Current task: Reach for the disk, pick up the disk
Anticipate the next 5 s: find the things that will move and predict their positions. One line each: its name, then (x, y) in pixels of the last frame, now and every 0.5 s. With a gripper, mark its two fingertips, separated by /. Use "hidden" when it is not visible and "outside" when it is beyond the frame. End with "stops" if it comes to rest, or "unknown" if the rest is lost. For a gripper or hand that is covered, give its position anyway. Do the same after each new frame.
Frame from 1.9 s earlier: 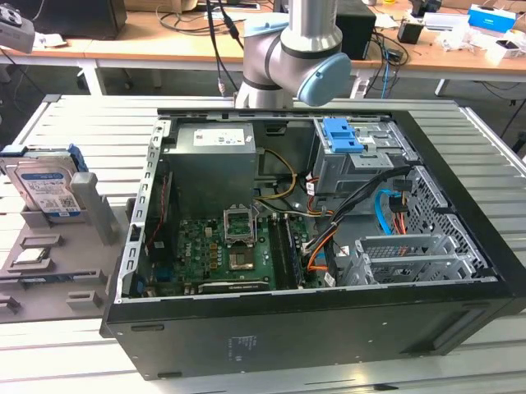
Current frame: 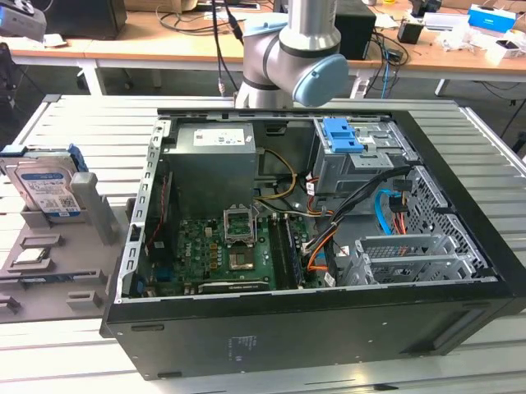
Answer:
black two-finger gripper: (0, 149)/(13, 127) (0, 150)/(15, 129) (0, 152)/(17, 131) (1, 155)/(19, 134) (2, 159)/(22, 137) (5, 162)/(25, 141) (10, 166)/(28, 146) (12, 169)/(30, 150) (14, 172)/(32, 152) (16, 174)/(33, 155) (17, 176)/(34, 157)

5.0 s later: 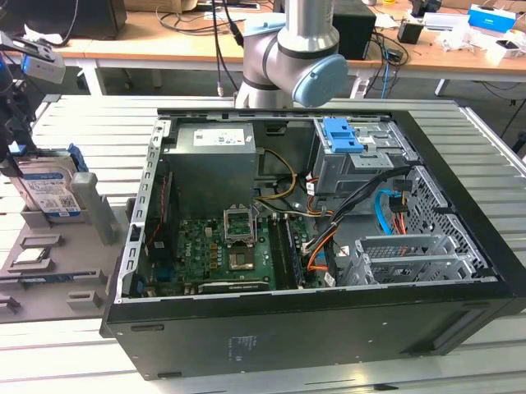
black two-finger gripper: (17, 176)/(34, 157) (18, 177)/(34, 158) (20, 179)/(35, 160) (21, 180)/(36, 162) (22, 182)/(36, 163) (23, 183)/(37, 164) (23, 183)/(37, 165) (24, 184)/(37, 166) (25, 183)/(36, 167) (25, 183)/(34, 169) (26, 183)/(32, 170)

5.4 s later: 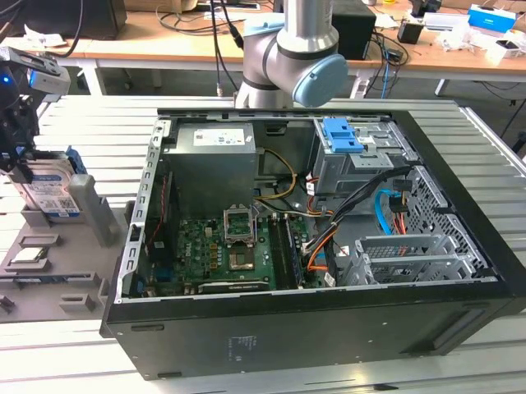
hard disk in blue caddy: (48, 186) (48, 186) (48, 186) (47, 183) (46, 180) (44, 176) (42, 173) (40, 170) (38, 168) (34, 165) (32, 162)
black two-finger gripper: (26, 182)/(31, 172) (26, 182)/(31, 172) (26, 182)/(31, 171) (24, 179)/(29, 168) (22, 176)/(27, 165) (20, 172)/(25, 161) (17, 167)/(22, 157) (15, 164)/(20, 153) (12, 160)/(17, 150) (8, 154)/(14, 144) (6, 151)/(12, 140)

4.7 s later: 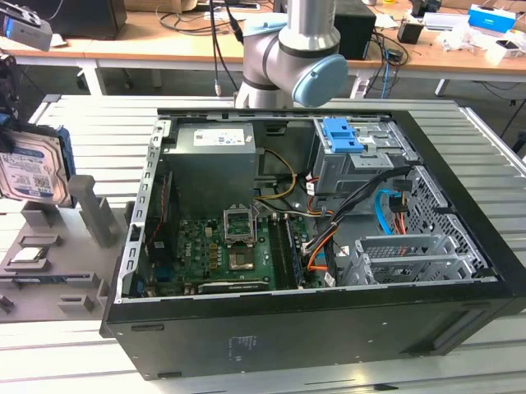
hard disk in blue caddy: (33, 164) (31, 161) (28, 155) (24, 149) (22, 142) (19, 136) (16, 130) (13, 123) (11, 116) (8, 109) (5, 102)
black two-finger gripper: (7, 153)/(13, 142) (5, 149)/(11, 139) (2, 142)/(7, 131) (0, 137)/(4, 126) outside outside outside outside outside outside outside

